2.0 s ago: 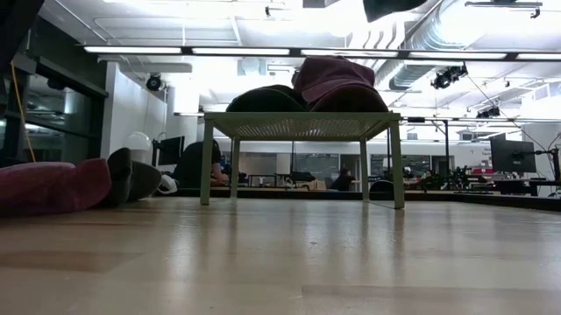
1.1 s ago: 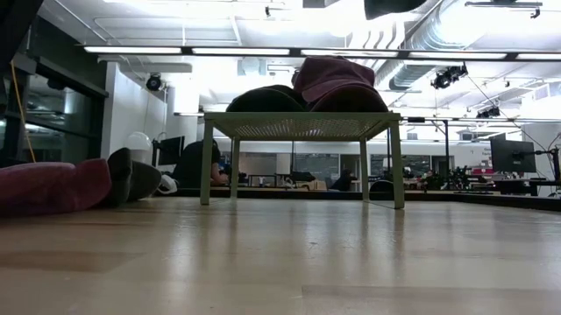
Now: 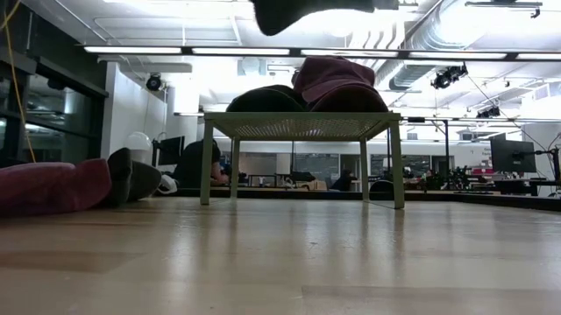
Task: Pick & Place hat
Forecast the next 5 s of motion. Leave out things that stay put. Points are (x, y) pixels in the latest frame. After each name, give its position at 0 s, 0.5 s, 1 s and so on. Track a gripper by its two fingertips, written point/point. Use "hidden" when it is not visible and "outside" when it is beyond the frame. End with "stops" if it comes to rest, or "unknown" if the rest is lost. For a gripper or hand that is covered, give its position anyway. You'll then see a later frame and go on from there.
dark green baseball cap: (307, 7) (267, 14) (245, 32) (251, 35) (258, 42) (260, 50) (261, 61) (261, 72) (258, 81) stops
robot's left gripper: outside outside outside outside (256, 5)/(256, 3) (259, 16)/(260, 15) (262, 40)/(263, 39) (259, 49)/(261, 46) (260, 49)/(265, 42) (239, 33)/(245, 23) (191, 19)/(202, 8)

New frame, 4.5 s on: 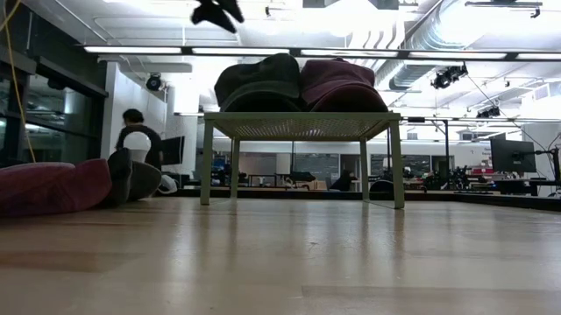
maroon baseball cap: (53, 187) (53, 187) (53, 187) (53, 188) (53, 189) (54, 190) (122, 146) (234, 73) (324, 15) hidden hidden
robot's left gripper: (239, 33)/(245, 23) (191, 19)/(202, 8) (132, 21)/(154, 12) (52, 92)/(94, 89) (7, 151)/(55, 158) outside/(39, 186) outside (143, 44)/(144, 43) outside outside outside

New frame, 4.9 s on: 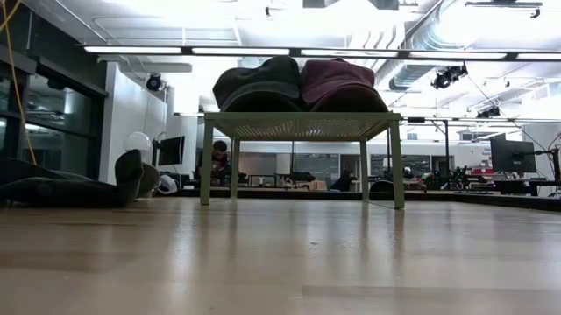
maroon baseball cap: hidden hidden hidden (485, 2) (369, 6) (363, 19) (335, 32) (344, 36) (349, 43) (345, 47) (340, 58)
robot's right gripper: outside outside outside outside outside outside outside outside outside/(346, 0) (344, 8)/(344, 9) (334, 32)/(334, 32)

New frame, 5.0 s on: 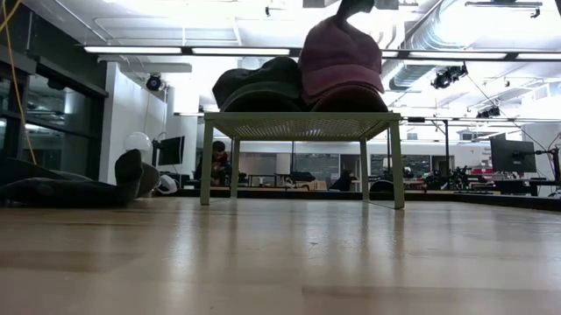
robot's left gripper: outside outside outside outside outside outside (149, 60)/(171, 59) (138, 122)/(160, 127) (120, 148)/(142, 154) (120, 165)/(143, 170) (108, 194)/(131, 198)
robot's right gripper: (334, 32)/(334, 32) (329, 34)/(331, 36) (322, 27)/(328, 32) outside outside outside outside outside stops

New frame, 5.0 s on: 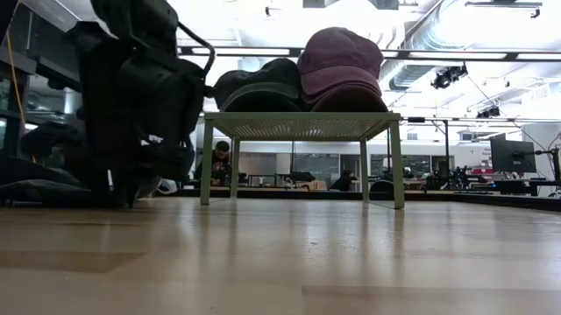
dark green baseball cap: (75, 183) (73, 183) (87, 135) (179, 74) (305, 16) (344, 2) hidden hidden hidden hidden hidden
robot's left gripper: (108, 194)/(131, 198) (117, 198)/(119, 199) (122, 145)/(122, 146) outside outside outside outside outside outside outside outside

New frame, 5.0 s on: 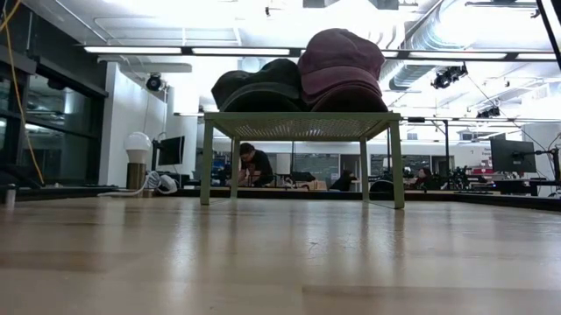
dark green baseball cap: hidden hidden (270, 2) (267, 4) (265, 6) (262, 9) (258, 7) (257, 6) (258, 7) hidden hidden

